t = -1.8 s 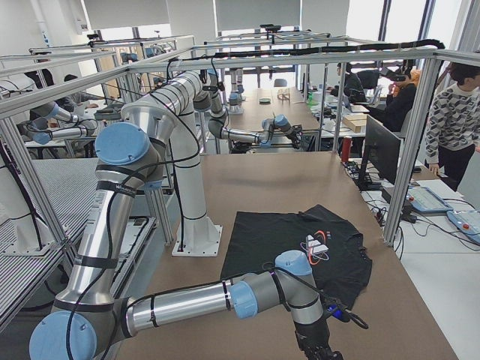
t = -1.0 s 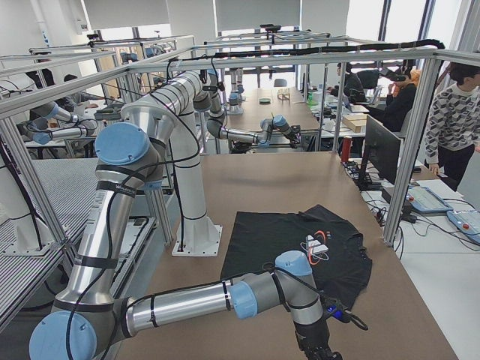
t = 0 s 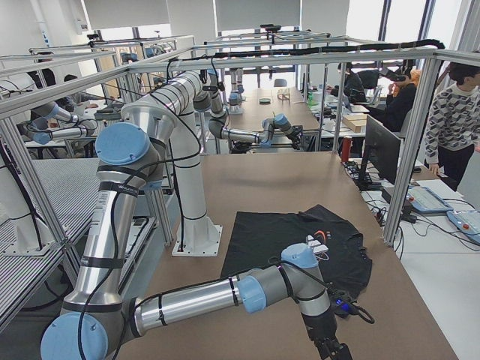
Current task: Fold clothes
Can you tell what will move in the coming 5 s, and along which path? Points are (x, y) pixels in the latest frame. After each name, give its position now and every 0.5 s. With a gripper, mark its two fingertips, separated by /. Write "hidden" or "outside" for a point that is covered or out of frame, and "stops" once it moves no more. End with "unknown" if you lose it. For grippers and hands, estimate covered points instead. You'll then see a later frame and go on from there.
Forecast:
left gripper: (297, 149)/(300, 148) (307, 157)/(310, 156) (317, 166)/(319, 164) (326, 173)/(328, 171) (327, 179)/(329, 177) (328, 185)/(330, 183) (328, 189)/(331, 187) stops
right gripper: (343, 358)/(349, 358) (354, 348)/(359, 347) (364, 336)/(368, 333) (372, 326)/(374, 322) (364, 324)/(366, 320) (355, 323)/(357, 318) (348, 322)/(349, 318) (345, 323)/(347, 320) (342, 319)/(344, 318) (340, 309)/(341, 307) (338, 290)/(340, 288)

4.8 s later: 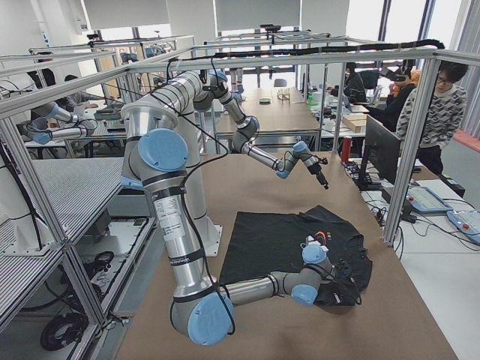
left gripper: (325, 189)/(328, 187) (325, 189)/(327, 187) (324, 190)/(327, 188) (322, 196)/(324, 193) (319, 201)/(321, 198) (316, 206)/(318, 203) (315, 208)/(318, 205) (316, 208)/(318, 206) (317, 208)/(319, 207) (317, 207)/(319, 206) (318, 203)/(320, 202)
right gripper: (338, 303)/(340, 301) (339, 275)/(340, 273) (339, 249)/(340, 248) (338, 252)/(339, 251) (337, 256)/(338, 253) (336, 258)/(338, 255) stops

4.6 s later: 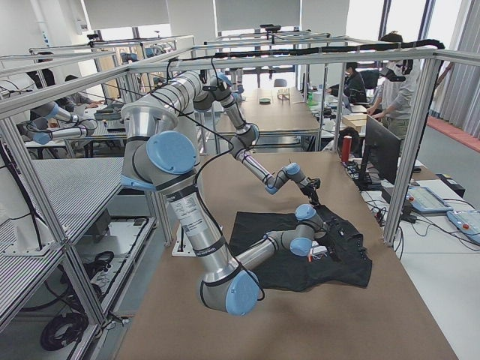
left gripper: (317, 207)/(319, 205) (319, 201)/(320, 200) (321, 202)/(323, 201) (326, 217)/(327, 215) (326, 223)/(327, 221) (320, 217)/(321, 215) (314, 211)/(315, 209) (303, 205)/(304, 203) (287, 200)/(289, 198) (272, 195)/(275, 192) (271, 194)/(274, 192)
right gripper: (336, 262)/(337, 258) (336, 262)/(337, 258) (336, 262)/(337, 258) (335, 263)/(336, 260) (330, 263)/(332, 259) (320, 262)/(321, 258) (310, 260)/(311, 256) (291, 265)/(293, 260) (267, 274)/(269, 270) (243, 284)/(244, 279) (235, 287)/(237, 283)

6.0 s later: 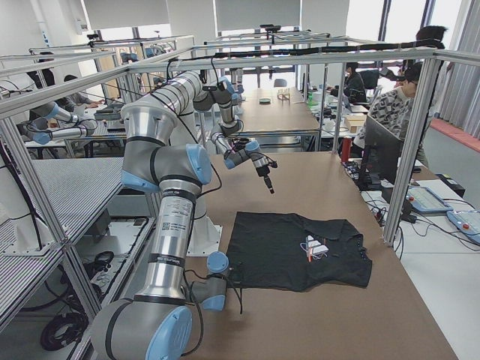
left gripper: (271, 193)/(274, 191) (271, 193)/(274, 191) (271, 193)/(274, 191) (267, 194)/(270, 192) (255, 201)/(257, 199) (242, 208)/(245, 205) (240, 210)/(242, 208) (239, 212)/(240, 210) (237, 213)/(239, 212) (239, 211)/(240, 209) (240, 208)/(241, 207)
right gripper: (223, 294)/(224, 290) (223, 290)/(224, 288) (223, 287)/(224, 286) (224, 286)/(225, 284) (224, 285)/(225, 284) (224, 285)/(226, 283) (224, 285)/(226, 283) (224, 285)/(226, 283) (224, 284)/(226, 283) (223, 277)/(225, 276) (222, 270)/(223, 269)

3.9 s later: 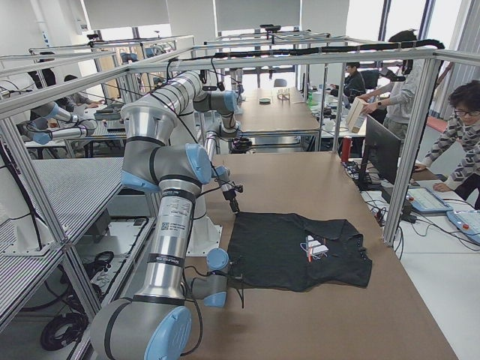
black printed T-shirt: (295, 253) (295, 252) (295, 251) (281, 247) (279, 247) (284, 247) (289, 248) (293, 249) (296, 249) (300, 249) (305, 248)
left gripper: (237, 214)/(239, 212) (238, 211)/(240, 210) (240, 208)/(241, 207) (235, 196)/(237, 195) (241, 189)/(243, 189) (253, 187)/(254, 186) (265, 184)/(266, 183) (281, 188)/(283, 187) (298, 193)/(300, 192) (310, 197)/(313, 195) (316, 198)/(318, 196)
right gripper: (224, 285)/(226, 283) (223, 278)/(225, 276) (222, 271)/(224, 269) (213, 251)/(214, 250) (222, 240)/(224, 239) (242, 235)/(244, 233) (262, 229)/(263, 228) (281, 238)/(283, 236) (300, 250)/(302, 249) (316, 257)/(318, 257) (326, 259)/(328, 259)

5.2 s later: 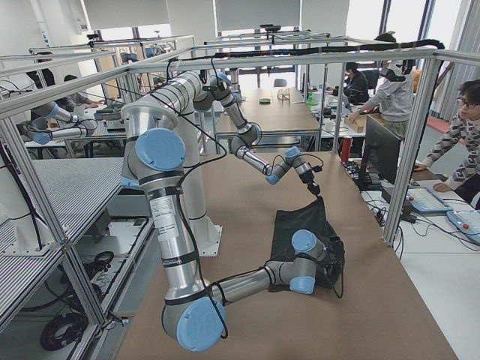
black printed T-shirt: (307, 247) (307, 250) (308, 253) (308, 254) (308, 254) (308, 254) (305, 253) (292, 251) (279, 249) (271, 249) (271, 249)
left gripper: (318, 198)/(320, 196) (319, 197)/(324, 196) (321, 196)/(327, 195) (322, 194)/(329, 193) (323, 193)/(330, 192) (323, 193)/(330, 192) (322, 192)/(329, 192) (320, 191)/(327, 190) (318, 189)/(325, 188) stops
right gripper: (331, 260)/(333, 259) (325, 268)/(329, 267) (320, 275)/(326, 274) (299, 280)/(305, 279) (279, 285)/(285, 283) (274, 287)/(278, 286) (268, 284)/(270, 283) (254, 268)/(257, 266) (241, 251)/(243, 250) (231, 244)/(235, 242) (229, 247)/(234, 244)

